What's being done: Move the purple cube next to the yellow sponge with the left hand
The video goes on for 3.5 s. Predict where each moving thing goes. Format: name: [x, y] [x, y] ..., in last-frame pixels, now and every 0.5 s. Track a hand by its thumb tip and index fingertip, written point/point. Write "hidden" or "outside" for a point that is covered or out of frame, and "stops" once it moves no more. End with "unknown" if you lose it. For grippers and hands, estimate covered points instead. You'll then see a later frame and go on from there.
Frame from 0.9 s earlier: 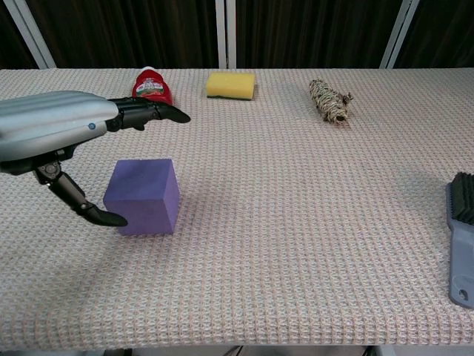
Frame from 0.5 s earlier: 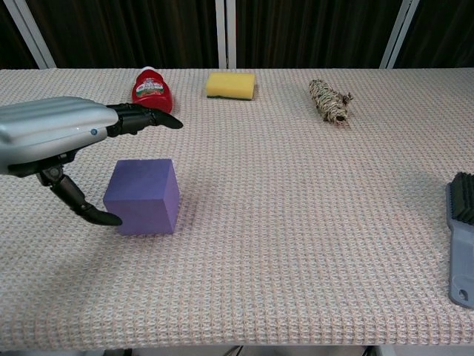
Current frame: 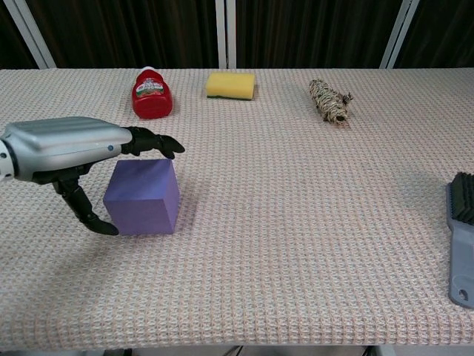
purple cube: [143, 197] [138, 200] [160, 143] [226, 103] [247, 117] [252, 127] stops
left robot hand: [118, 232]/[184, 151] [129, 226]/[170, 179] [155, 169]/[189, 123] [226, 120]/[248, 83] [248, 132]/[268, 100] [258, 107]/[272, 49] [121, 62]/[137, 0] outside

